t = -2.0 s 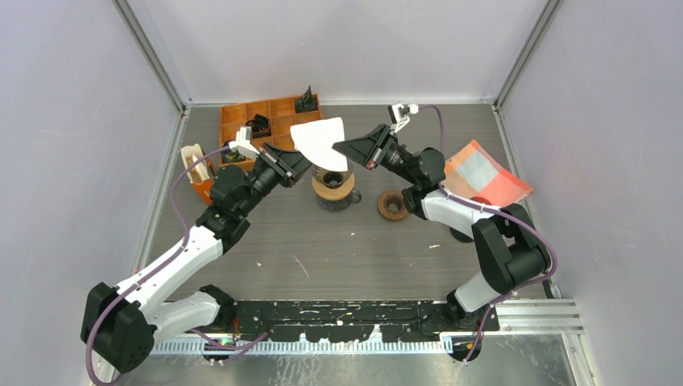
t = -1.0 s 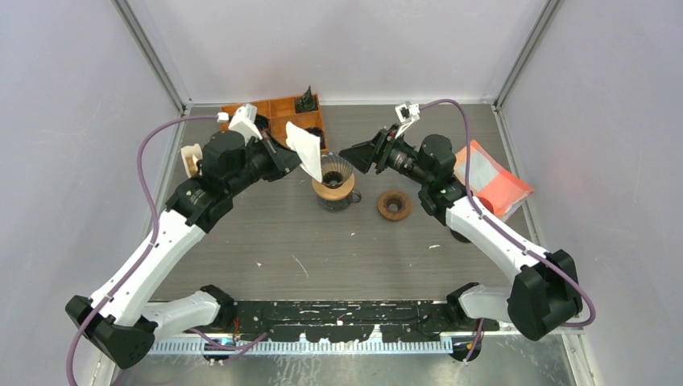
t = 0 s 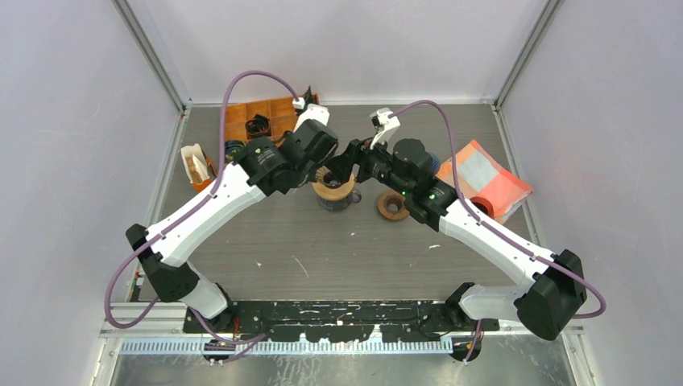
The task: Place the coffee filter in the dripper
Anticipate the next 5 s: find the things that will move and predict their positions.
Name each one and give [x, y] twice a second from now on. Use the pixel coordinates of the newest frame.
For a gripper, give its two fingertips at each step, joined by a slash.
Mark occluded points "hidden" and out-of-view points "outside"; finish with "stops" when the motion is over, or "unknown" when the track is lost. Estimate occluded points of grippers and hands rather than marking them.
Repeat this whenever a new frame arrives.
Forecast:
white paper coffee filter: hidden hidden hidden hidden [318, 174] [318, 173] [319, 174] [323, 167] [327, 163] stops
robot's right gripper: [326, 161]/[345, 153] [319, 160]/[338, 156] [315, 159]/[332, 156] [314, 160]/[330, 159] [322, 157]/[334, 155] [317, 164]/[331, 160] [328, 161]/[330, 161] [330, 159]/[330, 159] [342, 159]/[342, 159] [346, 160]/[346, 160] [348, 161]/[349, 161]

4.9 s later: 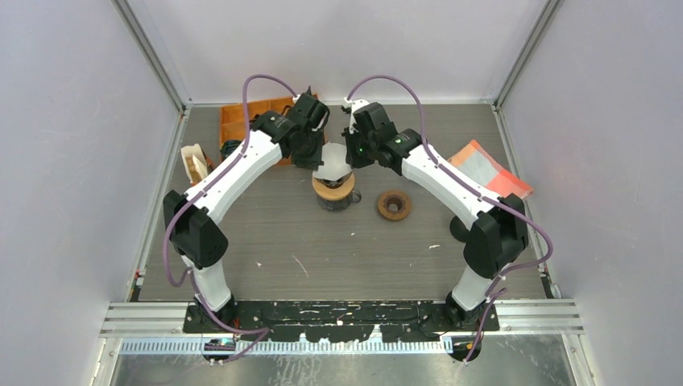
robot's left gripper: [316, 168]/[316, 168] [315, 165]/[316, 165] [314, 164]/[314, 164] [316, 164]/[317, 164] [317, 166]/[318, 167] [307, 162]/[318, 163] [305, 169]/[317, 171] [305, 170]/[319, 171] [301, 164]/[320, 166] [301, 169]/[323, 171] [300, 176]/[321, 177]

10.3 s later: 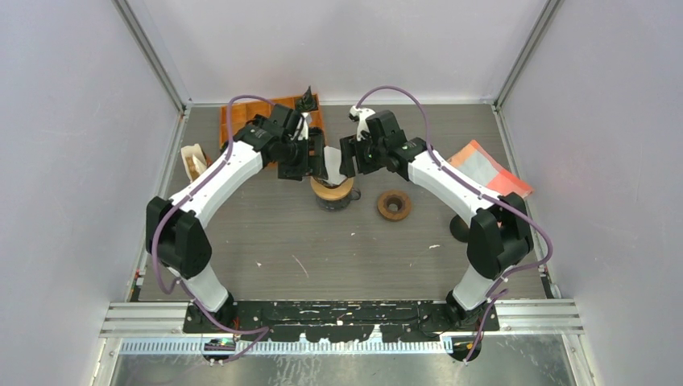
robot's left gripper: [302, 178]/[326, 176] [296, 172]/[320, 169] [296, 176]/[317, 173] [297, 176]/[318, 174] [297, 176]/[318, 174] [297, 176]/[318, 174] [297, 176]/[320, 174] [293, 170]/[318, 166] [258, 167]/[291, 166] [221, 176]/[258, 178] [205, 181]/[243, 180]
robot's right gripper: [341, 171]/[360, 165] [343, 168]/[362, 162] [343, 167]/[363, 161] [344, 168]/[364, 162] [344, 168]/[363, 162] [342, 169]/[362, 162] [341, 165]/[362, 159] [342, 161]/[364, 154] [368, 157]/[395, 150] [412, 169]/[444, 171] [444, 187]/[469, 197]

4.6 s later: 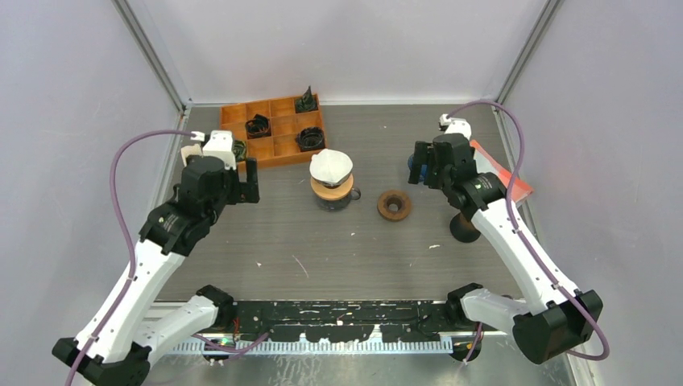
dark carafe with red rim: [471, 220] [471, 220] [471, 220] [464, 221] [418, 217] [377, 229] [361, 235] stops
robot's left gripper: [218, 178]/[255, 179] [204, 180]/[243, 179] stops
robot's right gripper: [416, 171]/[448, 174] [447, 189]/[472, 199] [456, 206]/[470, 212] [455, 209]/[459, 210] [411, 209]/[414, 209] [365, 226]/[368, 225] [349, 236]/[351, 234] [346, 239]/[351, 235] [336, 223]/[347, 214] [383, 198]/[402, 192] [401, 201]/[420, 199]

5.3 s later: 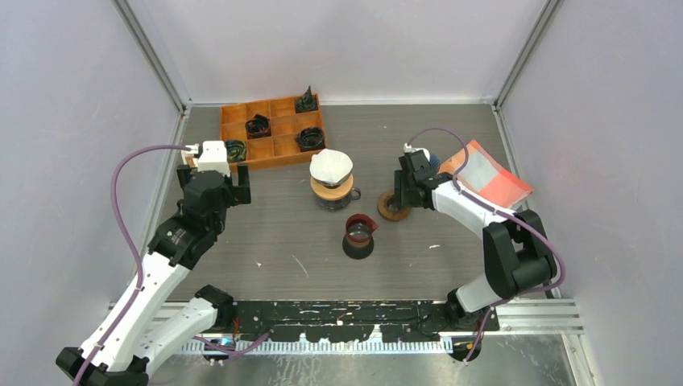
brown wooden ring: [394, 205] [394, 205] [395, 204] [381, 207] [368, 213] [364, 218] [361, 223] stops
robot's right gripper: [401, 202]/[418, 202] [399, 206]/[410, 206] [402, 205]/[413, 205] [396, 187]/[408, 186] [374, 210]/[385, 205] [367, 220]/[378, 215] [365, 223]/[376, 218] [363, 223]/[378, 217] [381, 194]/[401, 190] [420, 167]/[439, 171] [435, 163]/[449, 169]

